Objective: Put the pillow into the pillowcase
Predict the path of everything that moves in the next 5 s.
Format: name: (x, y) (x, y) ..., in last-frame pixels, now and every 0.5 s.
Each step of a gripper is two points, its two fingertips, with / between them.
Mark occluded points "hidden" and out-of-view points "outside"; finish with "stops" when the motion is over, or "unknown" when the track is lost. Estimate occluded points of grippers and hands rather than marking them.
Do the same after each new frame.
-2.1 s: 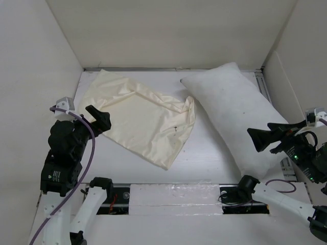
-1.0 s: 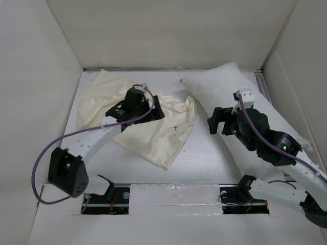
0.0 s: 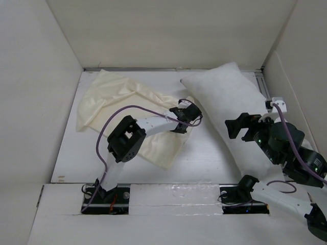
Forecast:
white pillow: (242, 116) (242, 116) (242, 116) (243, 117) (246, 120) (250, 141) (241, 143) (226, 142) (228, 140) (225, 143) (221, 147)
cream pillowcase: (137, 117) (137, 117) (137, 116) (137, 117) (136, 114) (134, 114) (131, 114) (126, 114) stops
robot's left gripper: (175, 130)/(178, 131) (170, 124)/(171, 124) (165, 120)/(165, 120) (171, 124)/(172, 124) (167, 109)/(167, 109) (172, 105)/(172, 105) (170, 108)/(171, 108) (169, 106)/(170, 106) (165, 107)/(165, 106) (165, 100)/(165, 100) (163, 103)/(164, 102)
robot's right gripper: (226, 119)/(246, 118) (213, 117)/(233, 114) (203, 80)/(222, 78) (214, 88)/(214, 88) (226, 94)/(226, 94) (214, 126)/(214, 126) (201, 132)/(201, 132) (183, 138)/(183, 138) (196, 120)/(196, 120) (203, 134)/(203, 134) (199, 155)/(199, 155)

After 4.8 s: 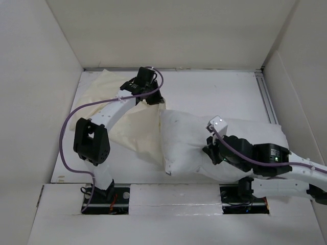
white pillow: (222, 146) (220, 149) (227, 145) (230, 140) (229, 133) (227, 127) (226, 123) (224, 118) (223, 116) stops
cream pillowcase: (124, 114) (124, 114) (125, 114) (125, 111) (125, 106) (125, 104) (125, 102) (124, 100) (124, 99) stops
robot's left gripper: (164, 102)/(164, 102) (163, 102)/(164, 102) (159, 103)/(160, 102) (161, 106)/(162, 106) (161, 107)/(162, 107) (166, 104)/(166, 104) (168, 103)/(169, 103) (166, 108)/(167, 108) (157, 96)/(158, 95) (136, 91)/(154, 83) (147, 110)/(161, 104)
robot's right gripper: (203, 148)/(203, 148) (199, 152)/(199, 152) (200, 137)/(200, 137) (198, 126)/(198, 126) (194, 124)/(194, 124) (188, 118)/(188, 118) (186, 113)/(186, 113) (173, 119)/(188, 113) (172, 132)/(187, 123) (173, 117)/(179, 113) (178, 114)/(178, 114)

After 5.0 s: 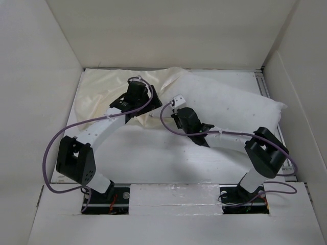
robot's left gripper: (147, 110)/(161, 104) (153, 101)/(160, 97) (150, 104)/(150, 104) (150, 100)/(150, 100) (147, 108)/(147, 107) (146, 114)/(147, 114) (144, 116)/(159, 110) (143, 121)/(156, 114) (147, 112)/(147, 112) (150, 115)/(150, 115) (146, 124)/(154, 123)
robot's right gripper: (178, 114)/(178, 114) (181, 115)/(181, 115) (171, 121)/(185, 113) (163, 123)/(177, 111) (166, 116)/(172, 111) (171, 105)/(171, 105) (169, 103)/(169, 103) stops

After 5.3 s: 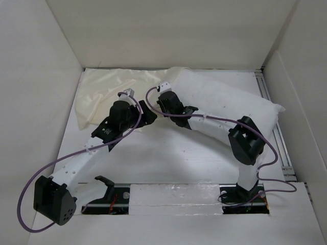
white pillow: (222, 112) (222, 112) (222, 112) (222, 112) (222, 112) (222, 112) (222, 112) (221, 111) (221, 109) (219, 104) (217, 99)
robot's left gripper: (144, 118)/(156, 116) (165, 105)/(170, 105) (188, 113)/(195, 113) (184, 115)/(200, 113) (179, 105)/(189, 103) (146, 97)/(159, 91) (154, 101)/(167, 98) (167, 98)/(168, 98) (168, 101)/(169, 101) (167, 99)/(168, 99) (167, 104)/(168, 104)
robot's right gripper: (165, 106)/(166, 106) (170, 113)/(184, 108) (194, 122)/(210, 119) (200, 123)/(218, 121) (198, 120)/(216, 119) (200, 107)/(218, 108) (191, 111)/(209, 110) (173, 117)/(189, 110) (179, 108)/(179, 108) (179, 101)/(179, 101) (179, 108)/(179, 108)

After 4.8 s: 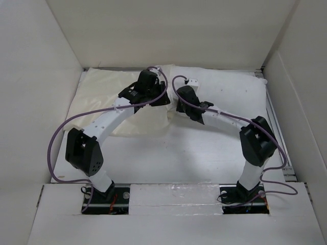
white pillow: (217, 99) (217, 99) (216, 100) (215, 101) (214, 101) (216, 102) (219, 102) (218, 103) (218, 103) (220, 103) (213, 106)
cream pillowcase: (123, 102) (123, 103) (123, 103) (123, 103) (123, 105) (124, 111) (129, 130) (130, 135) (131, 135) (131, 134) (130, 130)
robot's left gripper: (165, 102)/(170, 102) (161, 106)/(172, 105) (162, 110)/(167, 109) (172, 103)/(172, 103) (176, 106)/(176, 106) (183, 110)/(183, 110) (192, 120)/(193, 120) (172, 118)/(173, 118) (162, 107)/(180, 104) (168, 103)/(182, 102) (178, 92)/(179, 92)
robot's right gripper: (180, 105)/(180, 105) (177, 108)/(177, 108) (174, 109)/(174, 109) (174, 108)/(174, 108) (177, 110)/(177, 110) (173, 119)/(173, 119) (189, 128)/(203, 129) (194, 107)/(211, 110) (194, 98)/(211, 99) (197, 99)/(197, 99) (192, 99)/(192, 99)

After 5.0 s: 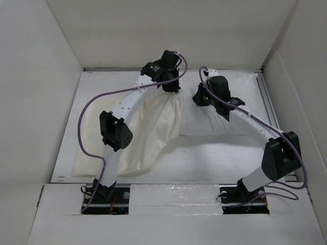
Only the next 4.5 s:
white pillow: (214, 105) (205, 141) (204, 140) (203, 139) (204, 135) (208, 127) (207, 123) (203, 121) (190, 127) (170, 136)
cream pillowcase: (130, 130) (130, 115) (129, 114) (127, 113) (128, 111) (128, 118) (125, 123) (120, 118) (123, 109) (132, 96)
robot's left gripper: (178, 92)/(179, 92) (186, 98)/(187, 98) (180, 103)/(182, 104) (181, 104)/(181, 104) (187, 101)/(187, 101) (189, 118)/(190, 119) (172, 116)/(173, 116) (164, 86)/(165, 86) (174, 92)/(174, 92) (162, 96)/(163, 96)
robot's right gripper: (192, 99)/(192, 99) (188, 105)/(188, 105) (185, 116)/(185, 116) (185, 112)/(185, 112) (182, 106)/(182, 106) (193, 104)/(193, 104) (173, 115)/(184, 115) (201, 100)/(217, 104) (176, 124)/(190, 124) (159, 153)/(165, 145)

